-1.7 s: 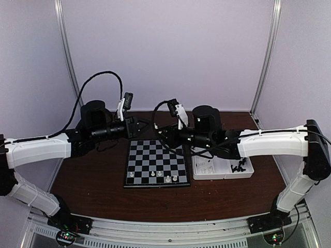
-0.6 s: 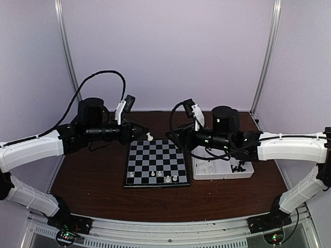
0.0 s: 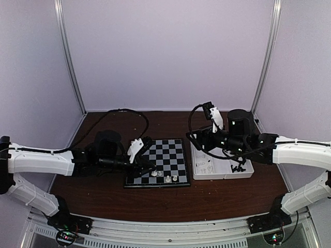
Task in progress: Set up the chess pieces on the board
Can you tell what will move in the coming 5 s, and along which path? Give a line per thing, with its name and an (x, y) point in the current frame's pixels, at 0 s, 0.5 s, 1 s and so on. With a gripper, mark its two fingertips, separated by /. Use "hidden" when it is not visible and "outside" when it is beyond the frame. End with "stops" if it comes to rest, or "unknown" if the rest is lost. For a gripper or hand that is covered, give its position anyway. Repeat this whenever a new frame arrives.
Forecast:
white chess piece: (154, 173) (156, 175) (159, 177) stops
left gripper: (155, 169)/(156, 167) (157, 172)/(158, 170) (159, 175)/(160, 172) (161, 176)/(161, 174) (161, 177)/(162, 175) (161, 180)/(161, 174) (159, 174)/(160, 168) (157, 165)/(159, 161) (152, 159)/(155, 155) stops
right gripper: (186, 136)/(187, 133) (187, 136)/(188, 133) (188, 135)/(189, 132) (188, 136)/(189, 133) (188, 136)/(189, 133) (188, 136)/(189, 133) (191, 136)/(192, 133) (198, 139)/(199, 135) (205, 154)/(203, 152) (204, 156)/(200, 153) (203, 156)/(200, 153)

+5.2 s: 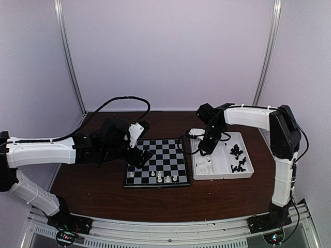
white chess piece: (200, 164) (200, 164) (200, 164) (200, 165) (202, 157) (194, 144) (176, 137) (170, 141) (165, 144) (164, 144) (162, 143)
left gripper: (150, 158)/(153, 153) (151, 158)/(153, 153) (151, 158)/(154, 153) (151, 158)/(154, 153) (154, 155)/(156, 150) (158, 147)/(160, 142) (162, 153)/(157, 139) (162, 146)/(160, 138) (162, 140)/(162, 137) stops
right gripper: (204, 156)/(201, 154) (203, 162)/(199, 159) (202, 164)/(199, 161) (203, 165)/(201, 164) (205, 157)/(203, 155) (196, 145)/(196, 142) (179, 143)/(179, 140) (172, 146)/(172, 143) (167, 149)/(168, 146) (165, 148)/(166, 145) (163, 147)/(164, 144)

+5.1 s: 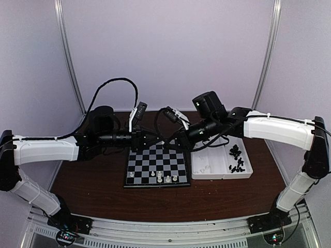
white chess piece: (162, 143) (162, 128) (164, 110) (163, 101) (163, 99) (162, 97) (162, 97) (161, 96) (161, 100) (163, 128) (158, 153)
left gripper: (162, 140)/(161, 137) (161, 124)/(161, 122) (161, 107)/(160, 104) (161, 98)/(160, 96) (160, 96)/(159, 93) (159, 94)/(158, 92) (159, 94)/(158, 91) (159, 94)/(157, 91) (153, 96)/(151, 91) (134, 100)/(132, 98) (122, 116)/(121, 114)
right gripper: (163, 147)/(163, 144) (163, 137)/(164, 132) (165, 120)/(166, 116) (166, 105)/(167, 101) (164, 103)/(165, 100) (164, 98)/(165, 95) (164, 99)/(166, 96) (165, 99)/(166, 96) (165, 102)/(167, 100) (167, 128)/(167, 126) (161, 151)/(160, 149)

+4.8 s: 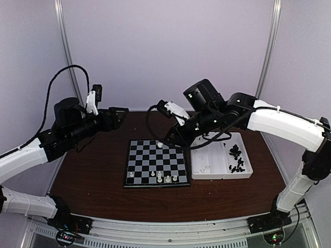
white chess piece: (161, 144) (155, 163) (152, 171) (151, 176) (152, 179) stops
left gripper: (129, 111)/(127, 109) (114, 122)/(113, 120) (110, 124)/(109, 121) stops
right gripper: (164, 143)/(163, 141) (157, 161)/(155, 159) (154, 170)/(152, 168) (153, 176)/(150, 174) (154, 179)/(151, 176) stops

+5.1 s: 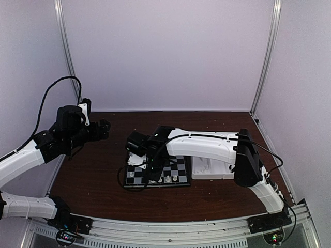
white pawn: (201, 157) hidden (201, 157) (201, 157) (201, 157) hidden hidden hidden (176, 135) (171, 129) (163, 128)
left gripper: (110, 125)/(109, 122) (110, 125)/(109, 122) (110, 125)/(109, 122) (114, 126)/(112, 123) (119, 128)/(118, 126) (122, 130)/(121, 127) (126, 131)/(125, 128) (130, 130)/(129, 127) (144, 129)/(142, 123) (153, 134)/(152, 119) (161, 139)/(158, 122)
right gripper: (155, 180)/(150, 178) (156, 182)/(150, 180) (155, 181)/(149, 179) (172, 165)/(166, 162) (197, 146)/(192, 143) (200, 154)/(196, 151) (202, 160)/(199, 157) (203, 153)/(201, 151) (187, 144)/(186, 141) (172, 133)/(172, 130) (164, 133)/(165, 129)

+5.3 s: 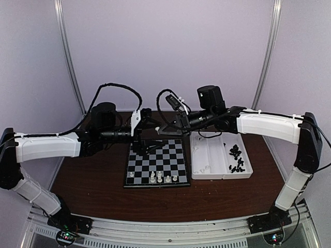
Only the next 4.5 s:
white pawn: (158, 129) (154, 161) (154, 168) (154, 168) (154, 168) (154, 168) (154, 168) hidden hidden hidden
left gripper: (168, 142)/(161, 123) (161, 137)/(152, 122) (144, 136)/(140, 129) (131, 138)/(130, 135) (126, 138)/(125, 135) stops
right gripper: (158, 133)/(159, 130) (164, 135)/(165, 132) (167, 151)/(165, 148) (161, 164)/(156, 161) (158, 167)/(152, 164) (158, 168)/(152, 165) (158, 170)/(153, 167) (158, 170)/(155, 168) (170, 168)/(167, 166) (173, 169)/(170, 167)

